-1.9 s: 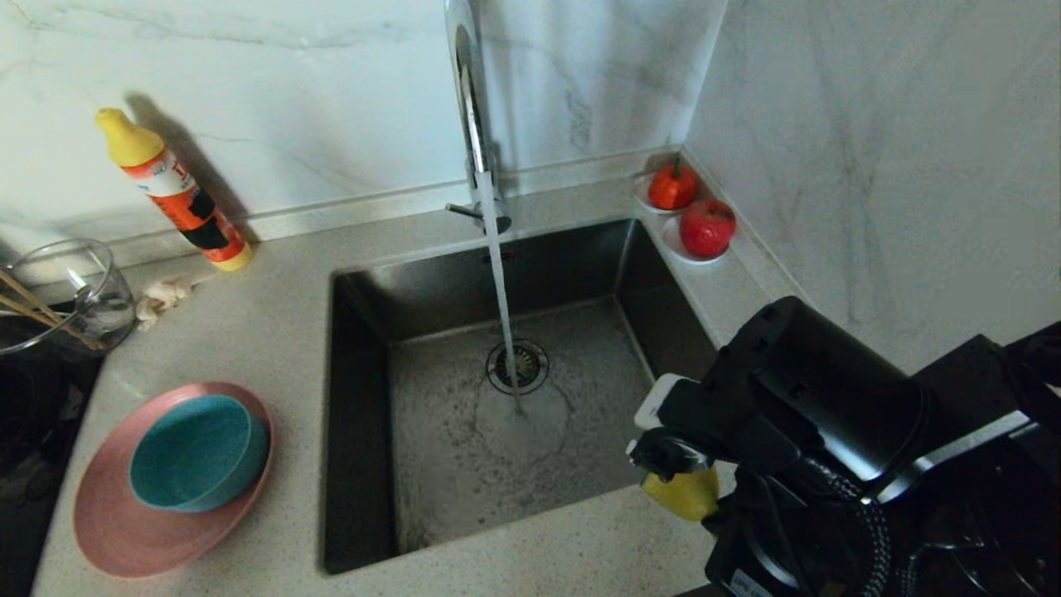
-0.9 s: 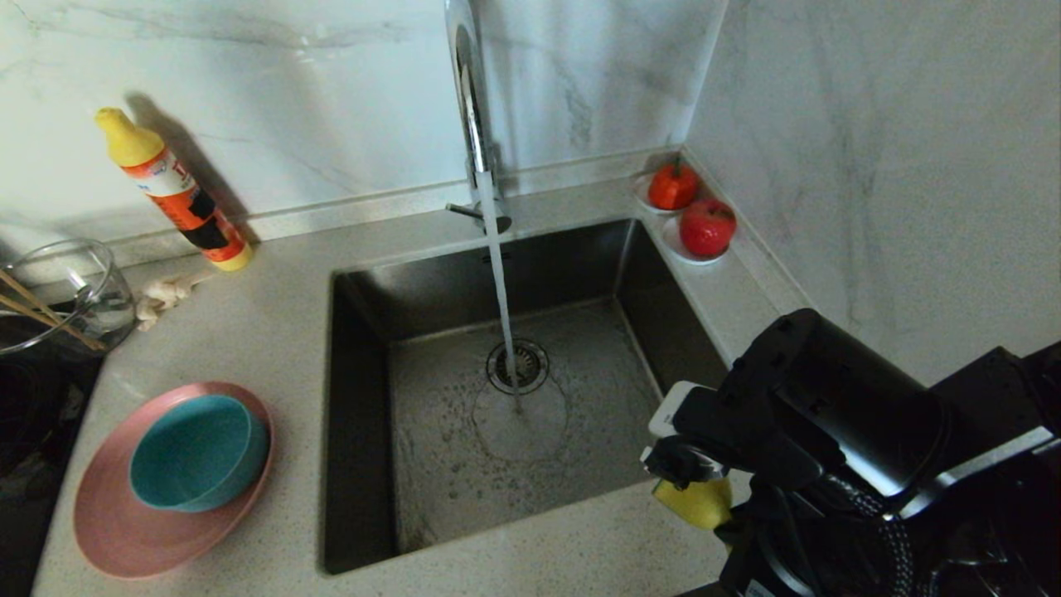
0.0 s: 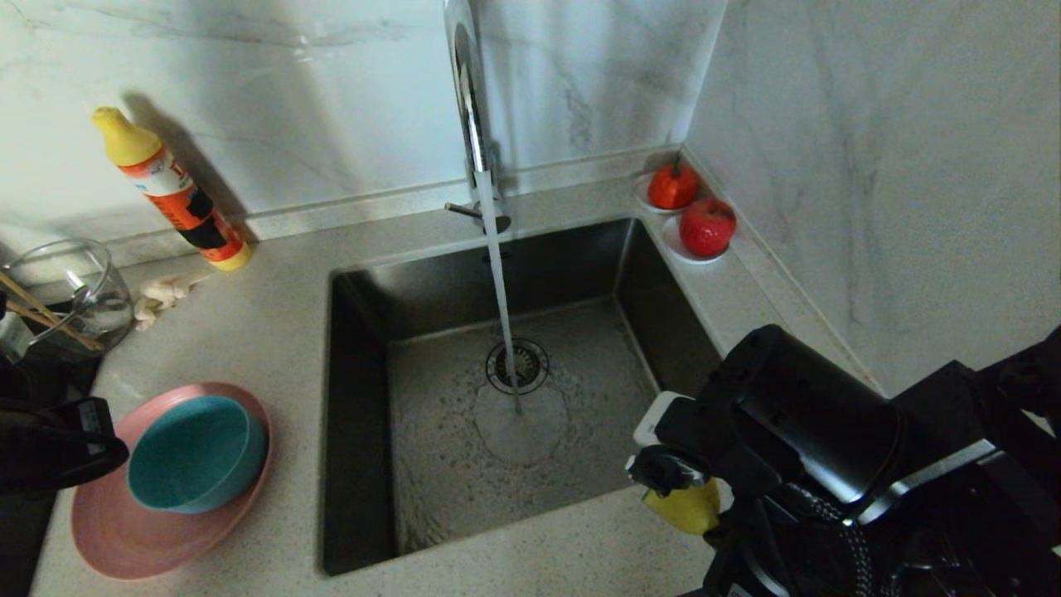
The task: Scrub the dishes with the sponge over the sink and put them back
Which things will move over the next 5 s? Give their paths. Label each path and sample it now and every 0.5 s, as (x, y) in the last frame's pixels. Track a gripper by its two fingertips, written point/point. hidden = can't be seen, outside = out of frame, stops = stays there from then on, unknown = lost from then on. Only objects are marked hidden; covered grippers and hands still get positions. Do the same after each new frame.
robot's left gripper: (83, 434)/(85, 433) (113, 423)/(115, 422) (108, 423)/(136, 406) (104, 420)/(168, 371) (112, 439)/(185, 376) (116, 435)/(194, 369) (106, 381)/(187, 321) (67, 386)/(169, 357) (81, 423)/(178, 394) (93, 434)/(187, 405) (101, 448)/(194, 416)

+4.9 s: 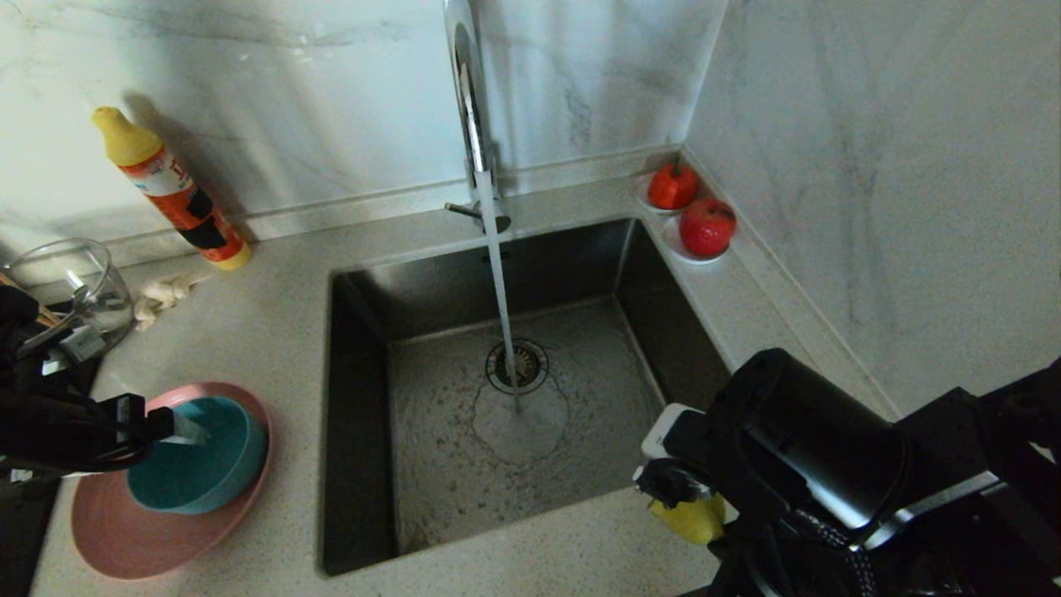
teal bowl: (199, 454) (199, 454) (199, 454) (197, 448) (193, 437) (177, 422) (141, 395) (141, 338) (210, 292) (337, 278) (403, 279)
yellow and green sponge: (703, 532) (705, 532) (705, 532) (704, 531) (703, 530) (702, 529) (701, 529) (702, 531) (706, 529) (716, 523) (724, 520)
robot's left gripper: (101, 448)/(194, 416) (105, 449)/(197, 417) (104, 444)/(197, 413) (127, 438)/(178, 420) (153, 429)/(156, 428) (143, 421)/(146, 420) (97, 392)/(100, 391) (57, 326)/(61, 326) (175, 278)/(178, 277) (319, 271)/(321, 270) (371, 286)/(373, 285)
robot's right gripper: (696, 505)/(697, 502) (696, 505)/(698, 503) (695, 506)/(697, 503) (695, 504)/(696, 502) (695, 502)/(697, 500) (694, 501)/(695, 499) (692, 503)/(694, 500) (692, 506)/(693, 503) (696, 502)/(698, 500) (708, 487)/(709, 484) (713, 483)/(715, 480)

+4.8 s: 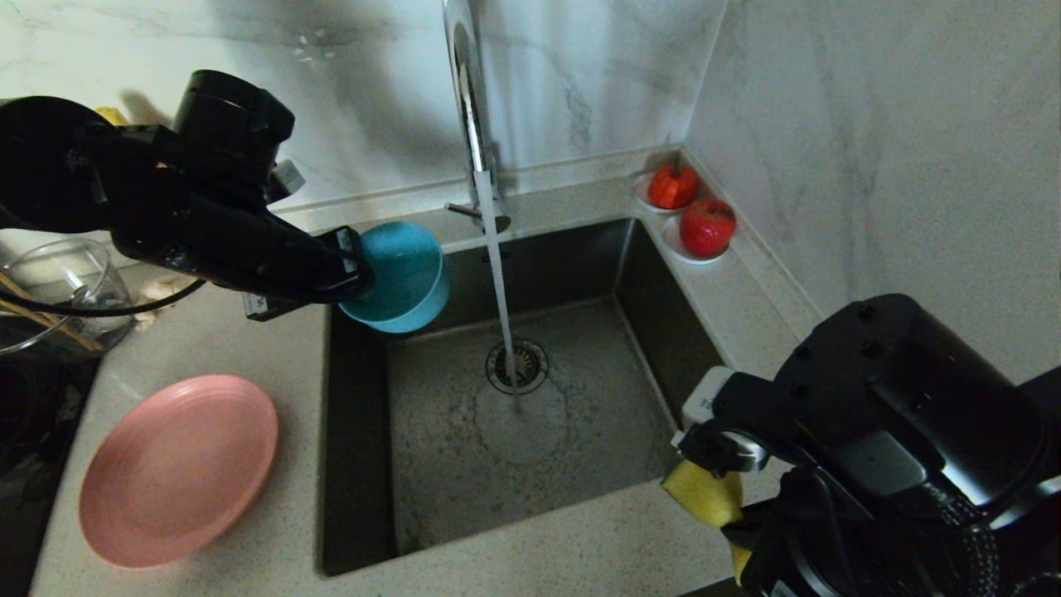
teal bowl: (391, 277) (421, 282) (451, 287) (471, 285) (469, 291) (452, 304) (421, 303) (392, 268) (372, 218) (364, 175) (338, 110)
yellow and green sponge: (721, 521) (729, 519) (738, 517) (745, 516) (743, 520) (744, 520) (748, 521) (748, 521) (747, 520) (741, 514) (738, 514)
robot's left gripper: (354, 279)/(357, 277) (392, 291)/(394, 290) (412, 289)/(415, 288) (436, 286)/(438, 285) (435, 294)/(437, 293) (418, 304)/(420, 303) (374, 296)/(377, 295) (345, 236)/(348, 236) (320, 187)/(324, 187) (309, 138)/(313, 138) (278, 74)/(283, 74)
robot's right gripper: (711, 485)/(713, 483) (717, 483)/(719, 480) (727, 482)/(729, 479) (734, 481)/(736, 478) (736, 486)/(737, 483) (733, 484)/(734, 482) (736, 485)/(738, 482) (734, 489)/(736, 486) (736, 487)/(737, 484) (730, 481)/(732, 479) (726, 481)/(728, 478)

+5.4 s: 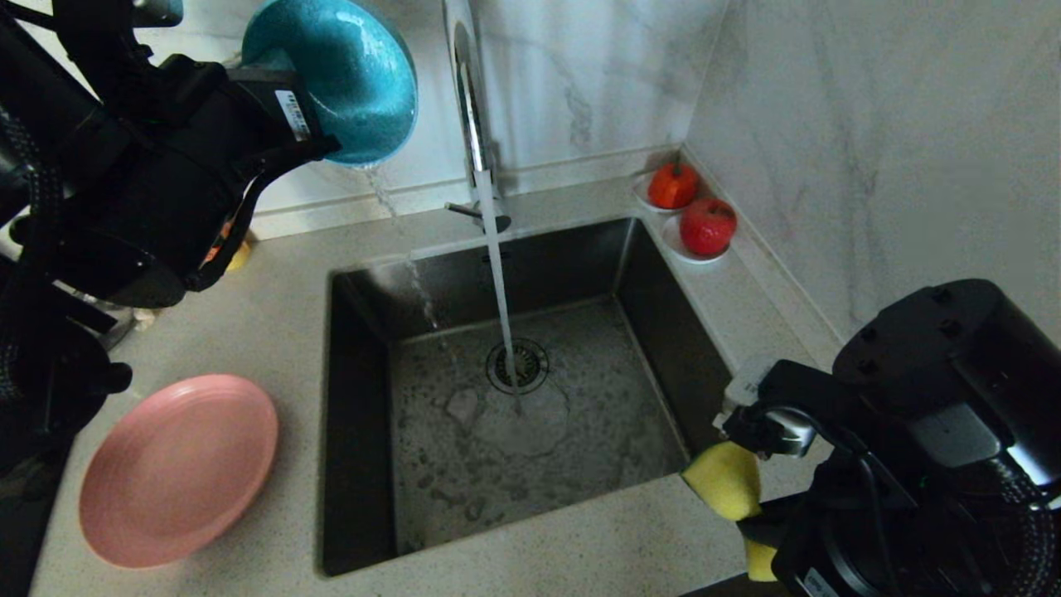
teal bowl: (328, 78) (311, 44) (300, 35) (357, 177) (360, 272) (378, 283) (398, 293) (437, 300) (452, 312) (467, 320) (477, 325)
yellow and green sponge: (741, 512) (746, 506) (746, 504) (742, 525) (759, 584) (690, 591) (611, 595) (470, 595) (470, 549) (481, 483) (491, 439)
robot's left gripper: (265, 38)/(270, 38) outside outside (305, 127)/(309, 128) (317, 210)/(321, 211) (345, 257)/(349, 259) (356, 222)/(360, 223) (395, 236)/(399, 237) (409, 248)/(413, 249) (429, 265)/(433, 266) (433, 269)/(437, 270)
robot's right gripper: (729, 478)/(730, 476) (732, 473)/(733, 471) (733, 470)/(734, 468) (727, 490)/(728, 488) (766, 588)/(766, 584) outside outside outside (439, 579)/(442, 579) (450, 489)/(453, 490) (463, 351)/(465, 353)

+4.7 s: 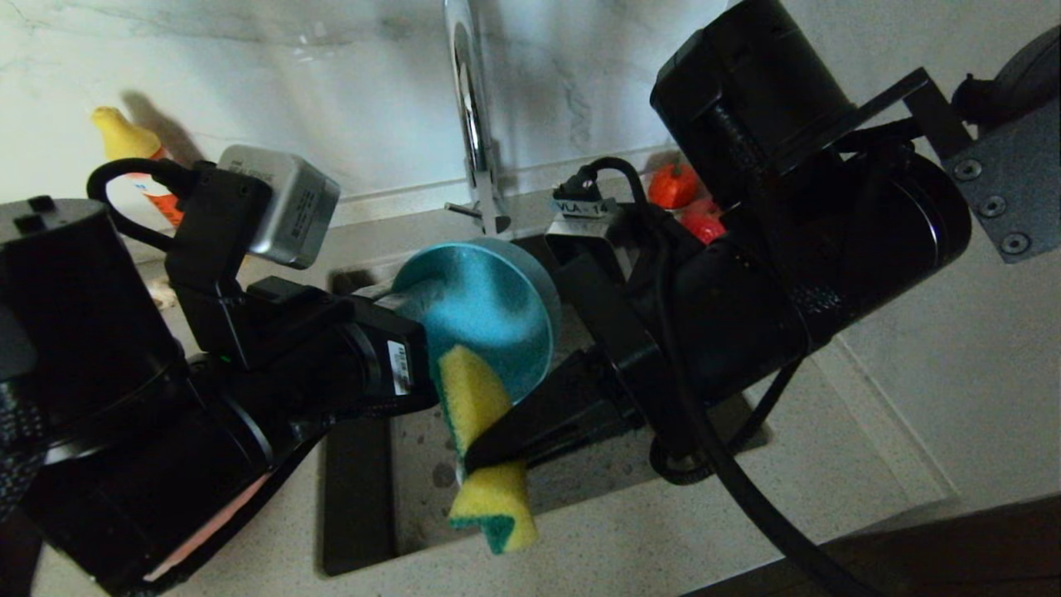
teal bowl: (474, 323) (480, 327) (485, 330) (490, 331) (484, 306) (480, 305) stops
yellow and green sponge: (486, 449) (496, 430) (506, 410) (516, 394) (519, 414) (517, 396) (507, 375) (508, 371) (511, 353) (501, 359) (491, 364)
robot's left gripper: (428, 264)/(432, 265) (441, 281)/(445, 282) (448, 292)/(451, 293) (444, 276)/(448, 277) (440, 253)/(444, 253) (432, 251)/(435, 252) (434, 256)/(437, 257) (428, 244)/(432, 245) (430, 260)/(434, 261) stops
robot's right gripper: (453, 417)/(456, 418) (465, 340)/(467, 342) (464, 335)/(466, 337) (486, 356)/(488, 358) (487, 383)/(489, 384) (494, 357)/(496, 358) (478, 342)/(480, 343) (486, 339)/(488, 341) (489, 303)/(491, 305) (490, 282)/(492, 283) (462, 309)/(464, 311)

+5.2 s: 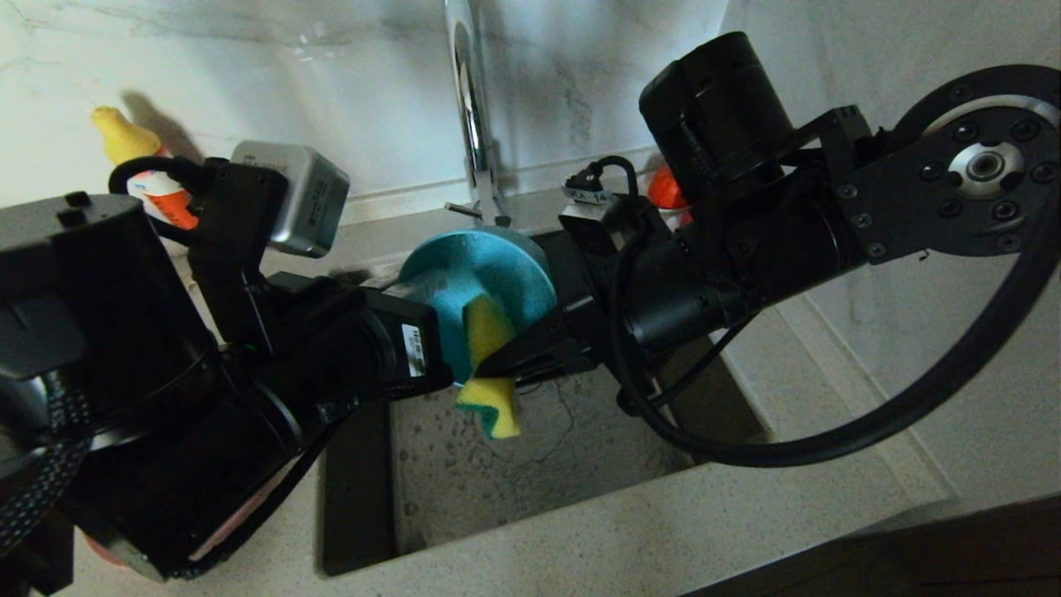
teal bowl: (474, 308) (476, 303) (474, 304) (476, 312) (474, 314) (474, 317) (476, 321) (478, 325) (482, 337) (482, 337) (454, 362)
yellow and green sponge: (487, 366) (499, 366) (517, 335) (504, 310) (486, 336) (484, 344) (502, 332) (520, 319) (535, 307) (577, 298) (698, 294)
robot's left gripper: (432, 255)/(436, 256) (429, 250)/(433, 251) (427, 249)/(431, 250) (430, 260)/(434, 261) (433, 258)/(437, 259) (430, 251)/(434, 251) (429, 250)/(433, 251) (429, 265)/(433, 266) (439, 279)/(443, 279) (445, 286)/(449, 286) (410, 322)/(413, 322)
robot's right gripper: (466, 330)/(467, 332) (476, 332)/(478, 334) (499, 294)/(501, 295) (484, 254)/(486, 256) (462, 286)/(464, 288) (457, 338)/(459, 339) (486, 319)/(488, 321) (499, 265)/(500, 266) (513, 243)/(515, 245) (552, 229)/(554, 232) (689, 223)/(689, 226)

